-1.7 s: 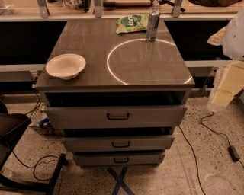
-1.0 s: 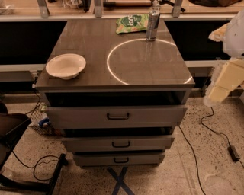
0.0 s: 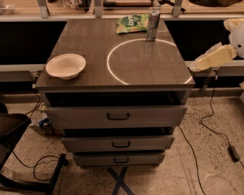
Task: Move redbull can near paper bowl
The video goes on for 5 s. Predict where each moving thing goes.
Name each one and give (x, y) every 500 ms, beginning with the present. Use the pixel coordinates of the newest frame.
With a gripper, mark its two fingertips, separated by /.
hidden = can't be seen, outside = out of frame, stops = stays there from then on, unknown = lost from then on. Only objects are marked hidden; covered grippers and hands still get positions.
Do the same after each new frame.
robot gripper with cream fingers: (192, 68)/(225, 23) (188, 57)/(218, 27) (185, 46)/(210, 30) (175, 36)/(193, 25) (164, 24)/(176, 19) (156, 19)/(168, 14) (150, 17)/(160, 12) (143, 17)/(153, 12) (135, 18)/(146, 13) (134, 24)/(146, 18) (137, 25)/(147, 21)

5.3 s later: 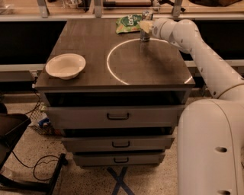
silver Red Bull can: (146, 26) (144, 26) (143, 27) (147, 18) (150, 14) (144, 24) (135, 32) (127, 36) (120, 41) (114, 50) (109, 55)
robot gripper with cream fingers: (140, 24)/(147, 21) (138, 25)/(144, 22) (138, 25)/(143, 22) (142, 16)/(147, 13) (144, 13)/(149, 10) (137, 23)/(144, 18) (128, 33)/(135, 26) (120, 37)/(126, 29) (114, 42)/(120, 34) (108, 50)/(114, 42) (104, 55)/(110, 46)

